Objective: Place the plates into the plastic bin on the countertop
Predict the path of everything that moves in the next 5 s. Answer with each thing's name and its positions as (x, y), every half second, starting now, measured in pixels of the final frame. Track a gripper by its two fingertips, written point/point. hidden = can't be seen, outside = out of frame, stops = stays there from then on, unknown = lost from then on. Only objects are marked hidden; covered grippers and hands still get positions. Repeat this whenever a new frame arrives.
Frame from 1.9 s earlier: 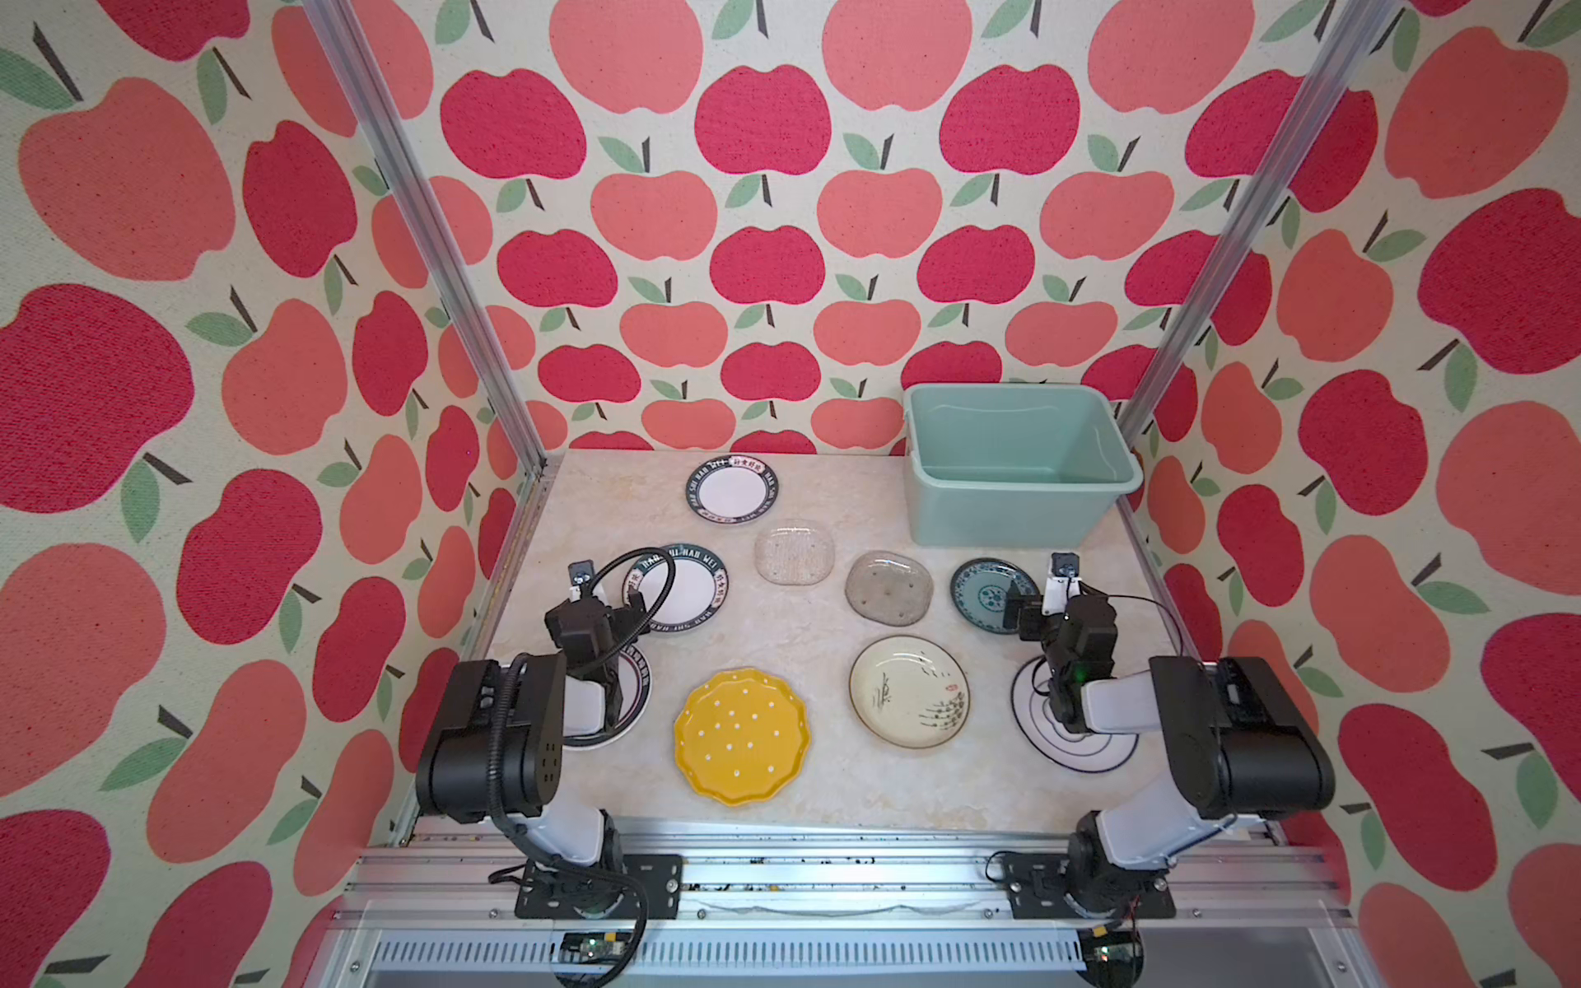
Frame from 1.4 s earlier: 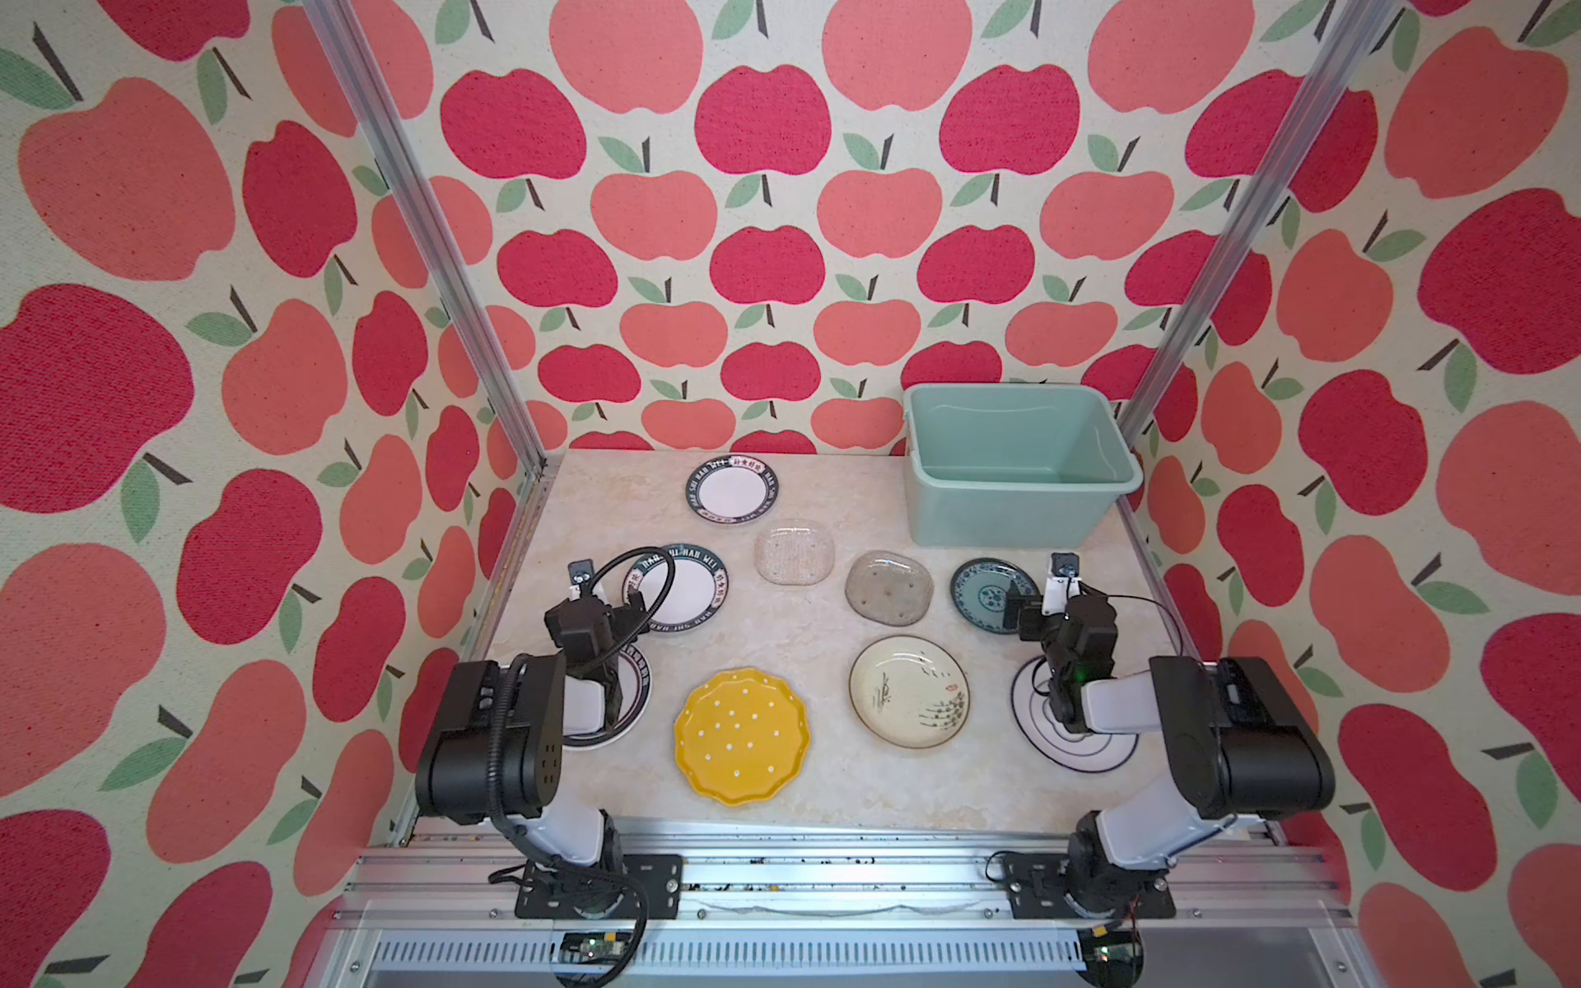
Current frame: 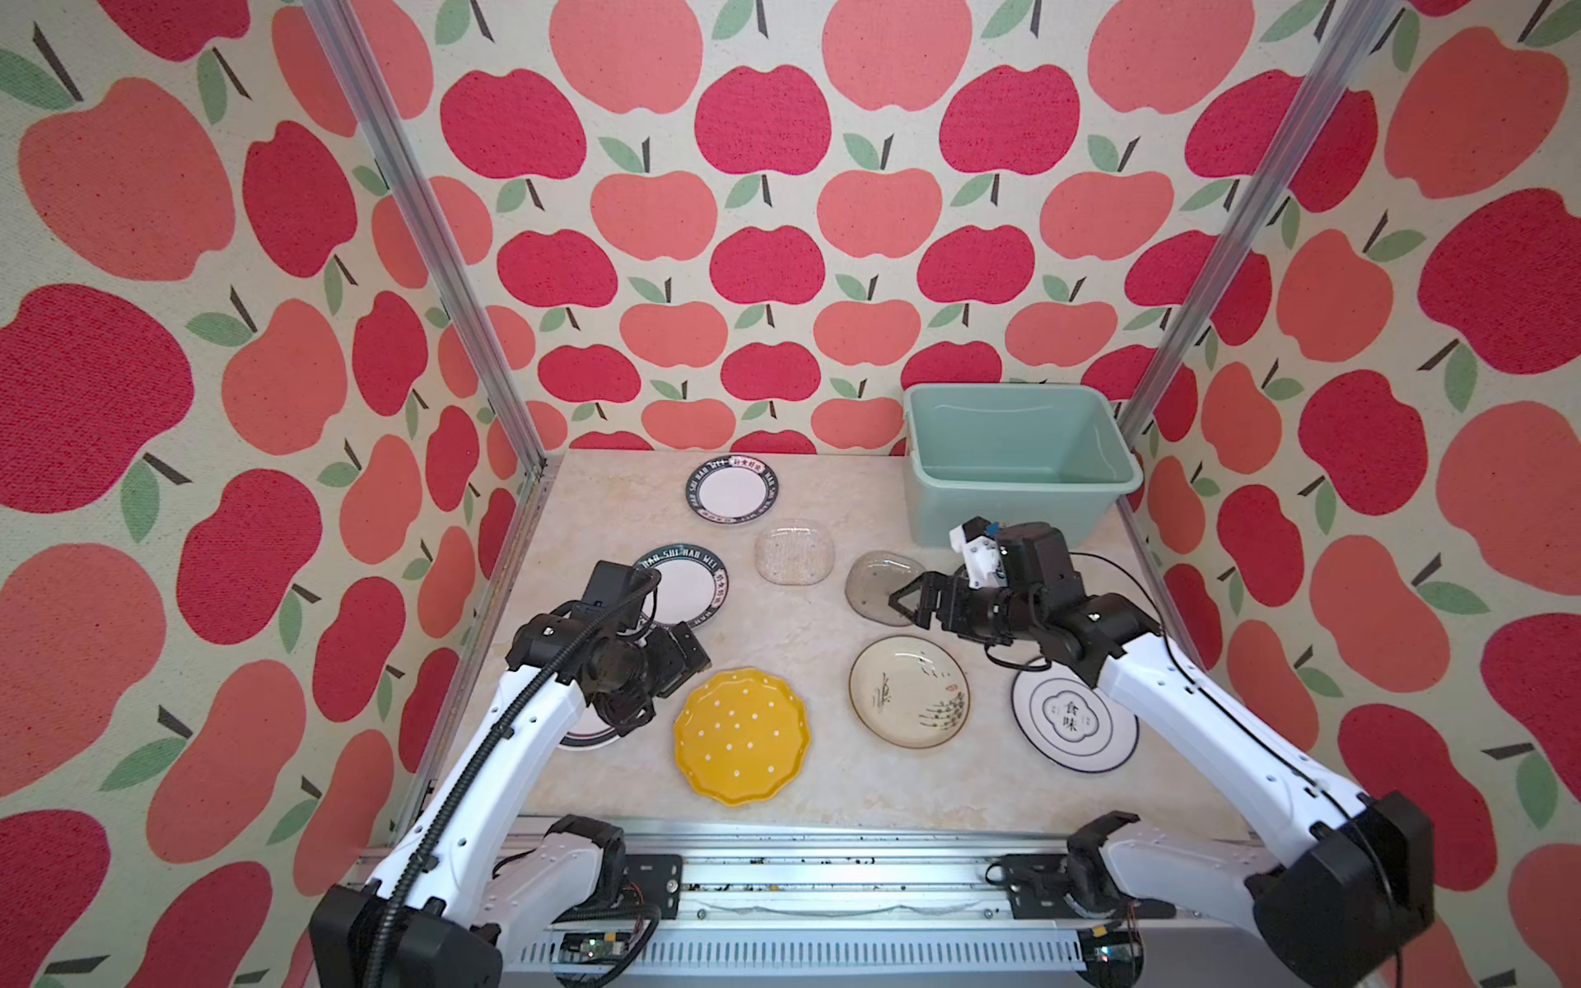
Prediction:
left gripper: (682, 627)/(657, 709) (722, 677)/(651, 762) (727, 707)/(653, 789) (716, 719)/(651, 804) (713, 719)/(659, 802) (711, 719)/(667, 800) stops
right gripper: (892, 603)/(919, 580) (832, 631)/(853, 597) (799, 656)/(833, 634) (766, 674)/(819, 673) (760, 680)/(810, 682) (754, 687)/(800, 692) (748, 690)/(799, 693) (747, 690)/(797, 693) (747, 684)/(793, 686) stops

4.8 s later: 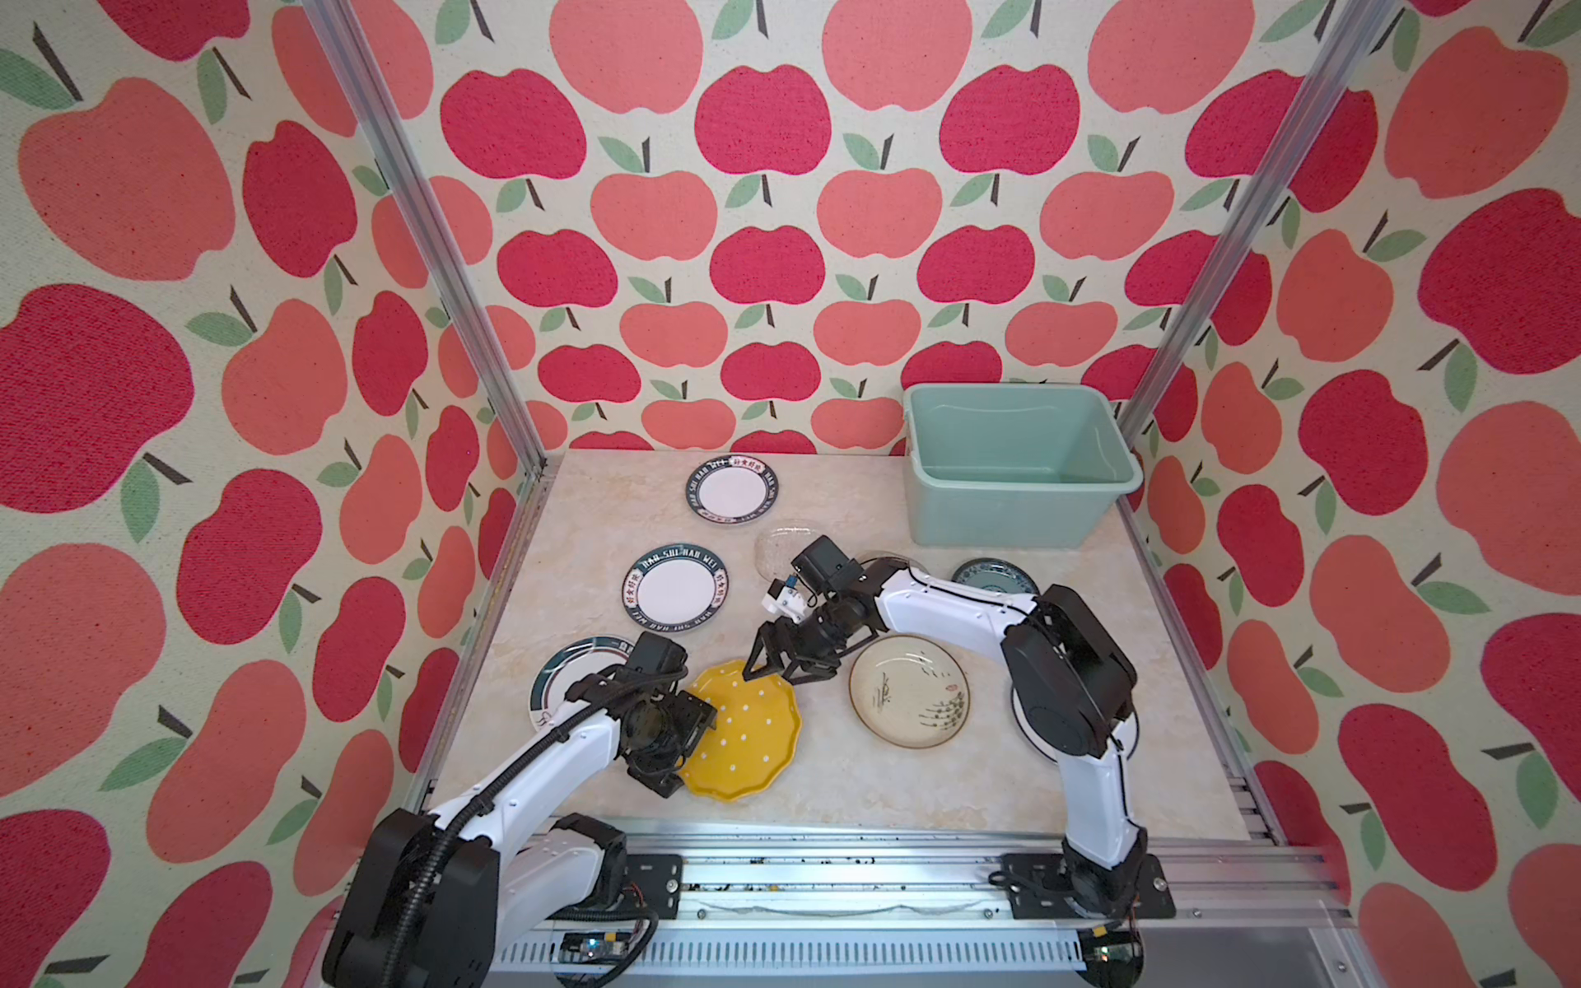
yellow dotted plate: (736, 729) (738, 725) (746, 724) (746, 724) (744, 721) (739, 713) (737, 706) (744, 698) (808, 609) (935, 454) (975, 422)
left gripper: (709, 714)/(674, 793) (710, 712)/(673, 786) (711, 709)/(677, 778) (706, 701)/(674, 770) (699, 694)/(669, 766) (701, 693)/(669, 765) (703, 692)/(669, 764) (702, 658)/(668, 730) (682, 574)/(695, 614) (769, 535)/(770, 561) (807, 516)/(804, 545)
right gripper: (746, 677)/(790, 679) (749, 677)/(795, 682) (761, 682)/(805, 689) (758, 691)/(808, 697) (758, 689)/(805, 697) (758, 687)/(799, 691) (758, 685)/(792, 685) (768, 682)/(786, 680) (835, 596)/(848, 598) (962, 457)/(973, 463) (996, 426)/(1006, 434)

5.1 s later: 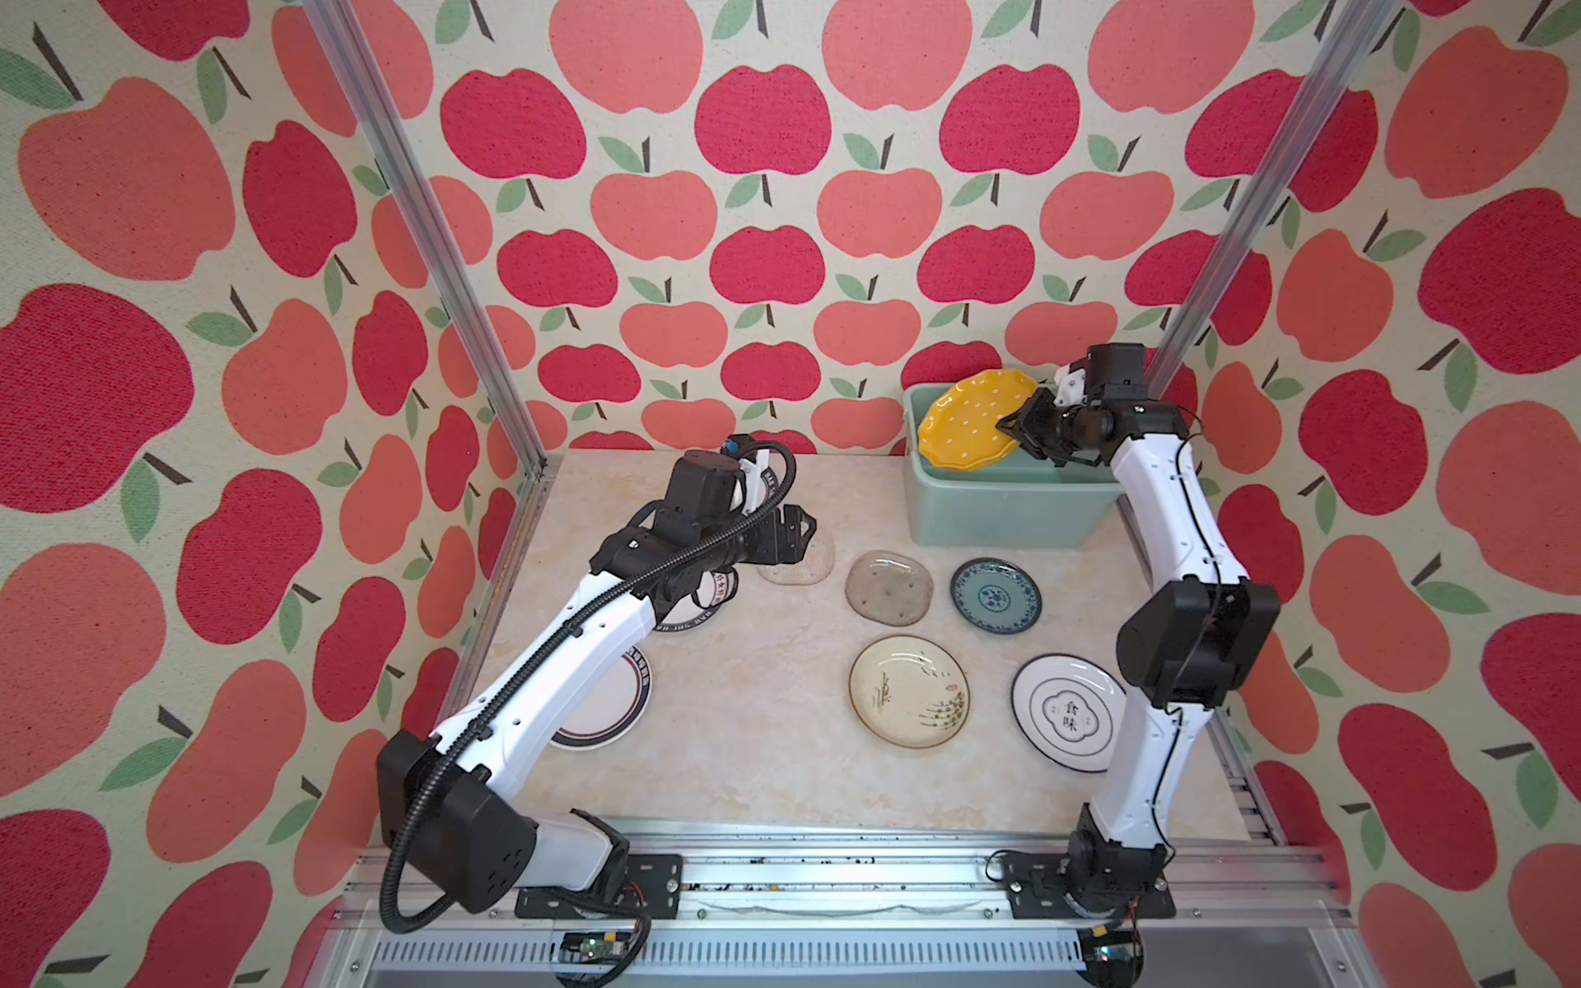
yellow dotted plate: (978, 420) (980, 427) (967, 456) (950, 464) (941, 476) (941, 483) stops
left gripper: (810, 514)/(808, 543) (825, 511)/(822, 540) (833, 518)/(830, 545) (840, 524)/(837, 551) (839, 524)/(837, 551) (838, 524)/(835, 551) (828, 519)/(826, 547) (774, 509)/(777, 537) (668, 510)/(684, 537) (613, 568)/(634, 604) (608, 538)/(625, 576)
right gripper: (998, 425)/(1008, 432) (996, 430)/(1006, 437) (979, 461)/(989, 466) (962, 469)/(972, 474) (954, 480)/(964, 484) (956, 485)/(966, 488) (962, 488)/(971, 481) (971, 481)/(977, 458) (971, 450)/(983, 424) (875, 500)/(896, 481) (748, 563)/(773, 548)

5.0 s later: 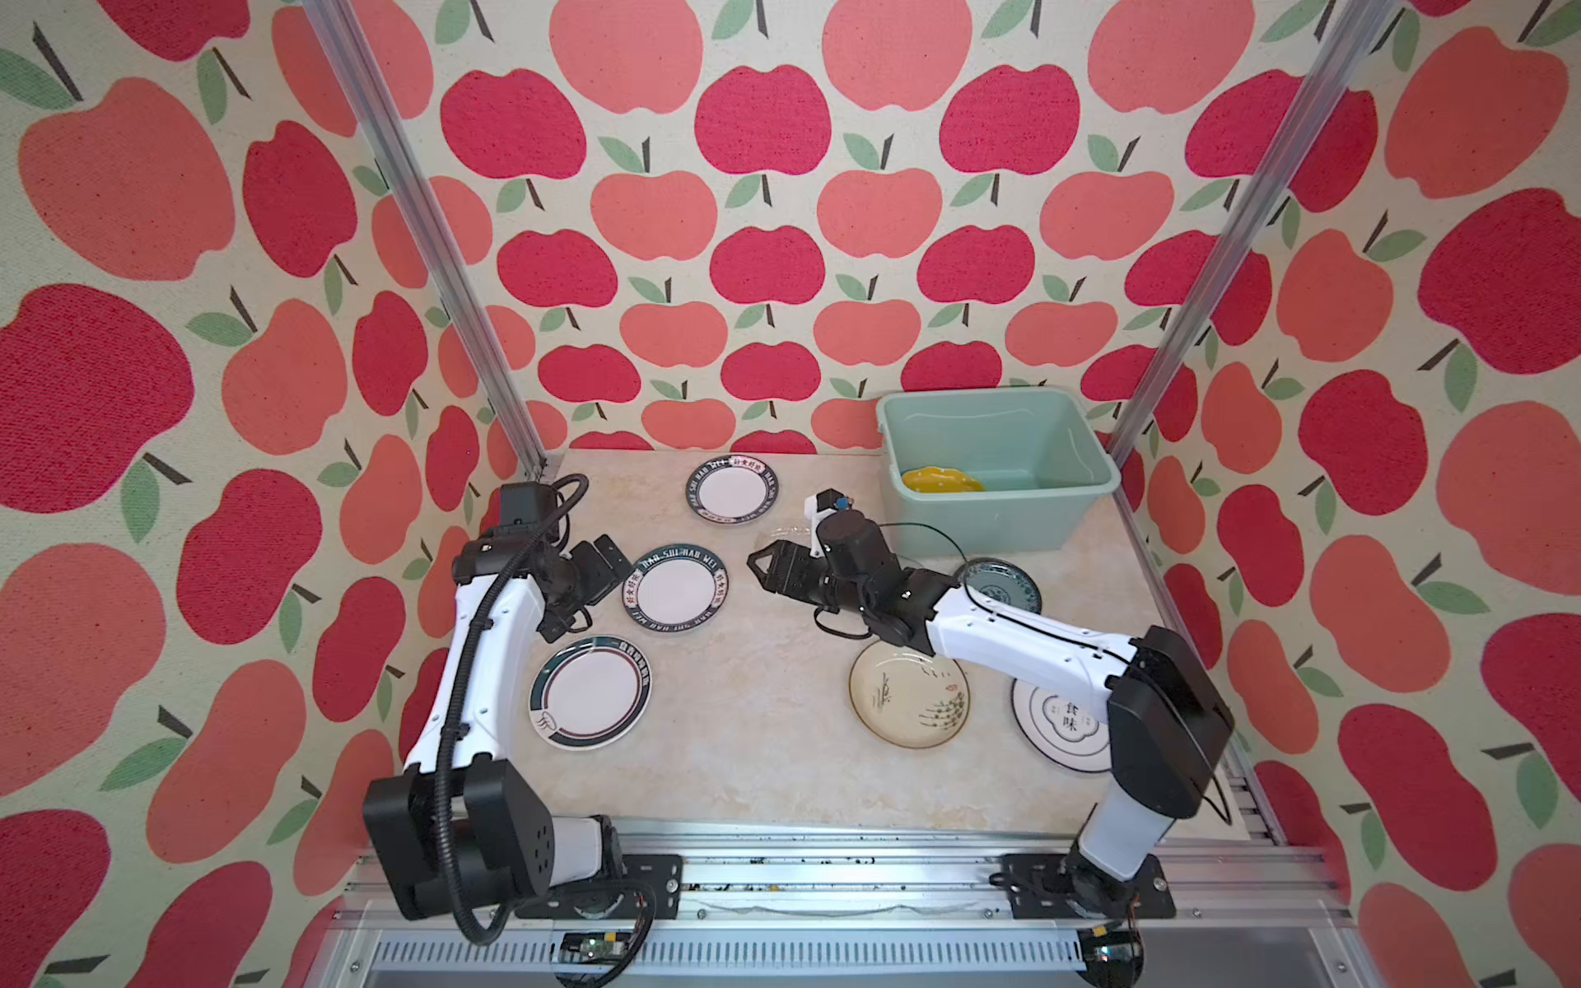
white plate with lettered green rim: (674, 585) (674, 585) (674, 585) (674, 585) (674, 585) (678, 593) (684, 591) (722, 548) (825, 466) (920, 433) (960, 439)
left gripper: (608, 538)/(625, 576) (612, 506)/(634, 534) (621, 503)/(643, 529) (630, 504)/(652, 529) (634, 515)/(656, 537) (630, 516)/(654, 538) (620, 499)/(649, 521) (635, 475)/(669, 493) (716, 480)/(745, 495) (793, 463)/(818, 485) (851, 460)/(873, 486)
right gripper: (748, 563)/(773, 548) (735, 592)/(756, 572) (720, 596)/(741, 578) (704, 598)/(726, 580) (704, 598)/(724, 583) (711, 603)/(725, 591) (722, 596)/(732, 586) (764, 551)/(771, 541) (864, 469)/(872, 460) (959, 439)/(969, 432) (998, 443)/(1007, 436)

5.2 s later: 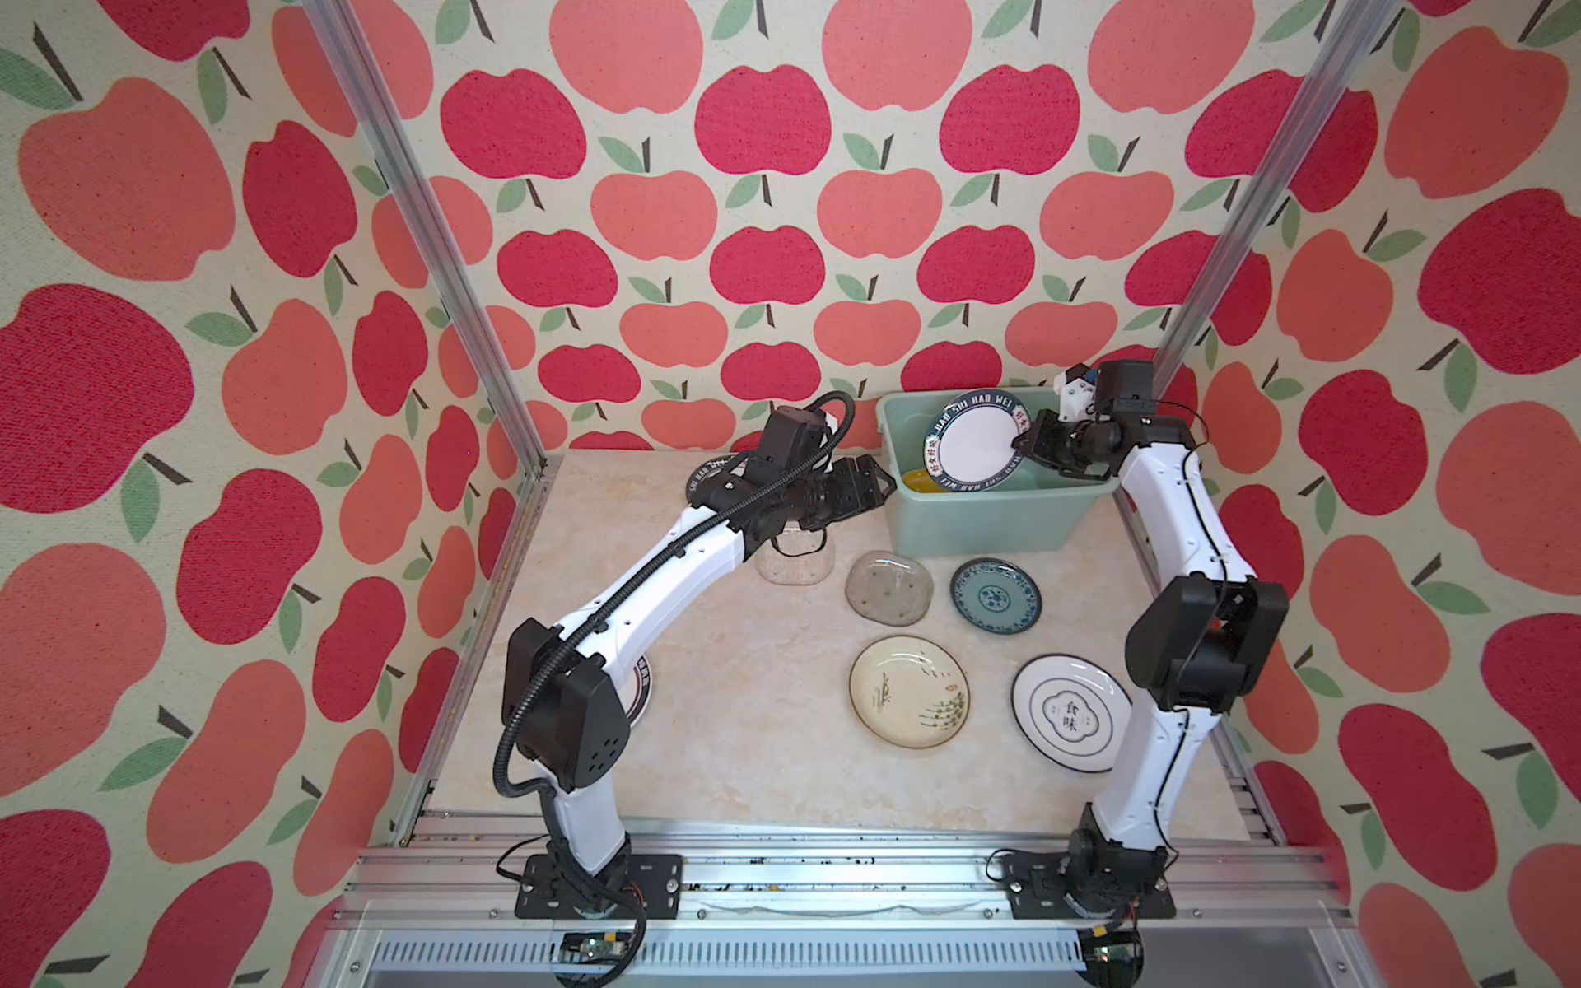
white plate with lettered green rim: (976, 442) (954, 467) (941, 477) (941, 483) (941, 489) stops
left gripper: (874, 459)/(894, 487) (882, 464)/(902, 496) (882, 477)/(899, 506) (878, 478)/(895, 508) (875, 478)/(890, 510) (870, 478)/(884, 510) (835, 462)/(851, 494) (746, 478)/(769, 500) (711, 533)/(746, 553) (744, 572)/(781, 597) (690, 595)/(723, 619)
right gripper: (1013, 445)/(1023, 437) (991, 467)/(1000, 459) (971, 477)/(981, 469) (970, 481)/(980, 471) (969, 486)/(979, 473) (968, 489)/(978, 472) (969, 468)/(983, 445) (971, 440)/(992, 413) (984, 485)/(1010, 457) (966, 551)/(995, 522) (830, 587)/(857, 557)

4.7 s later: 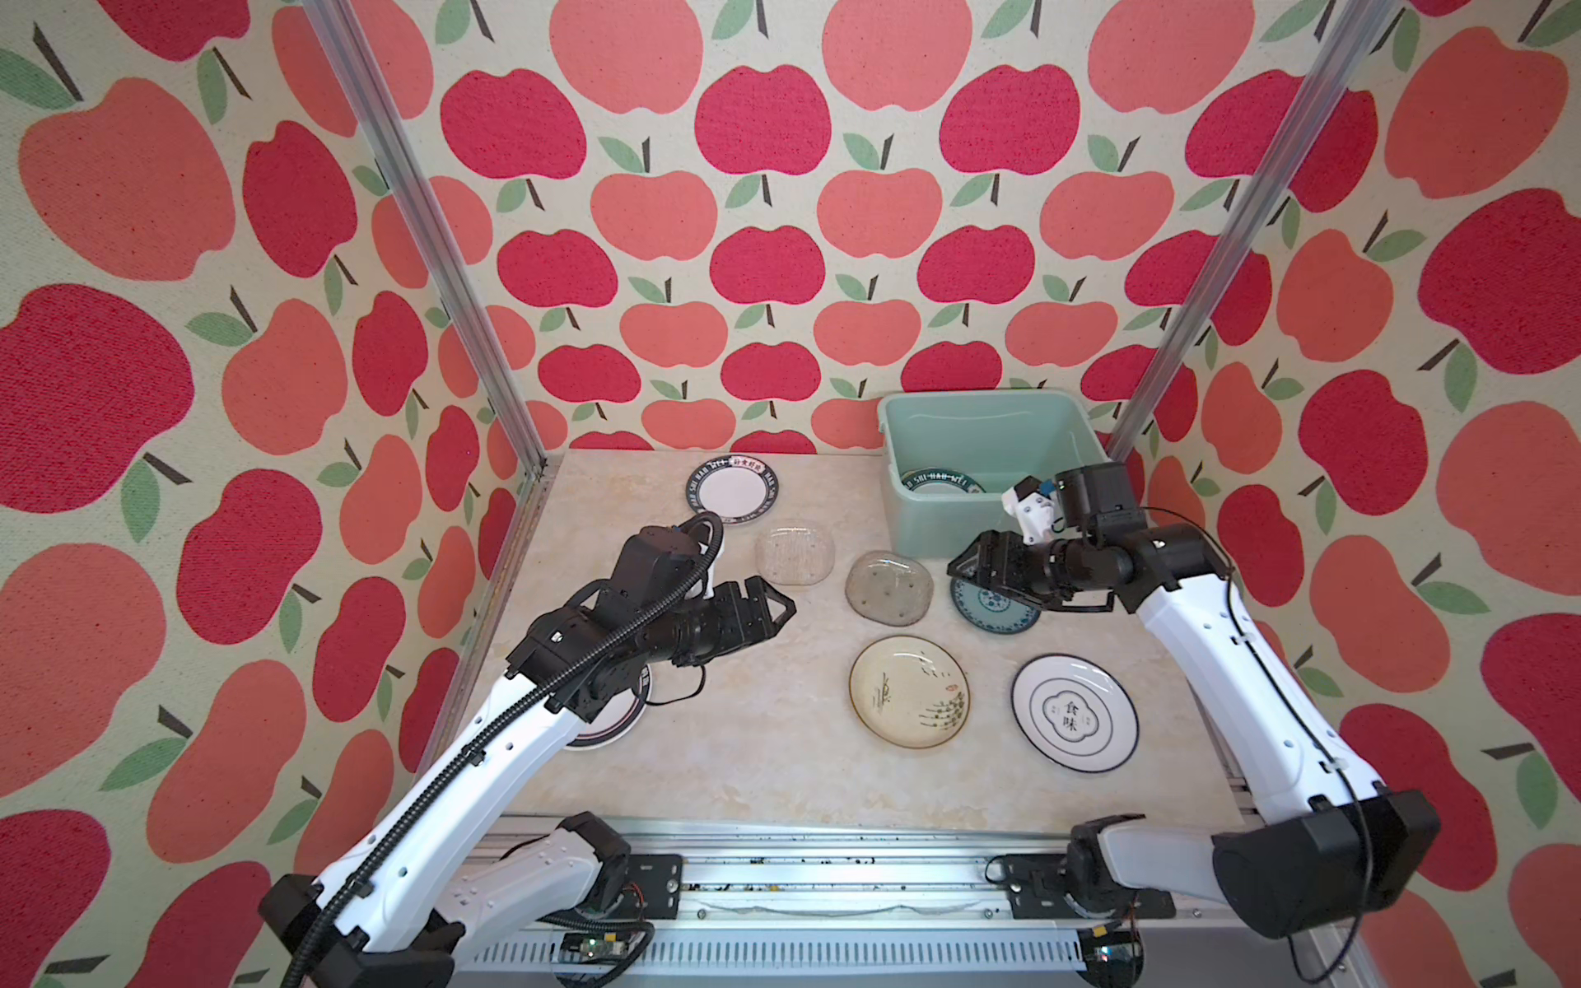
white plate with green and red rim: (590, 692) (590, 692) (590, 692) (590, 692) (590, 692) (591, 691) (612, 680) (687, 654) (727, 663) stops
left gripper: (761, 580)/(795, 608) (642, 605)/(674, 627) (627, 612)/(657, 640) (625, 613)/(655, 643) (624, 615)/(654, 644) (622, 613)/(652, 642) (622, 612)/(652, 642) (634, 610)/(663, 643) (655, 610)/(673, 650) (671, 611)/(667, 666) (686, 612)/(661, 681)
right gripper: (949, 571)/(978, 541) (751, 598)/(776, 568) (668, 648)/(691, 614) (646, 676)/(666, 637) (642, 683)/(661, 652) (641, 686)/(655, 670) (661, 678)/(671, 666) (736, 655)/(746, 645) (776, 657)/(787, 649) (776, 655)/(795, 656) (776, 652)/(804, 663)

